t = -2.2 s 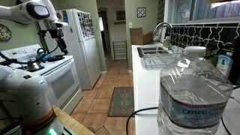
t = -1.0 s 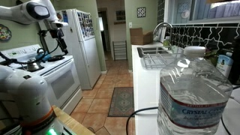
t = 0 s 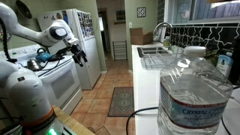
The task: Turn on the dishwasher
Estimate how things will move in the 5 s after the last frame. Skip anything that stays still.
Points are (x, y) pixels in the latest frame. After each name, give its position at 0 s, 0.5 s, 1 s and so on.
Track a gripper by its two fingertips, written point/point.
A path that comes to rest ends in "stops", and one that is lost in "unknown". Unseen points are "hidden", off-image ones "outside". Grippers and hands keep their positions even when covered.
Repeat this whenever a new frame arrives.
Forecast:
gripper: (83, 66)/(87, 62) (94, 72)/(99, 67) (104, 75)/(106, 69) (107, 74)/(109, 69) (108, 74)/(109, 68) (110, 74)/(111, 69) (115, 75)/(116, 72) (120, 79)/(120, 79) (124, 80)/(124, 80) (124, 79)/(124, 79) (129, 78)/(129, 78)

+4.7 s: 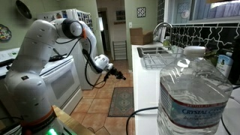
gripper: (125, 79)/(125, 79) (129, 78)/(129, 78) (131, 79)/(131, 79) (133, 79)/(133, 79) (135, 80)/(135, 80) (135, 80)/(135, 80) (135, 80)/(135, 80) (134, 80)/(134, 80) (132, 81)/(132, 81) (127, 80)/(127, 80) (125, 77)/(125, 75)

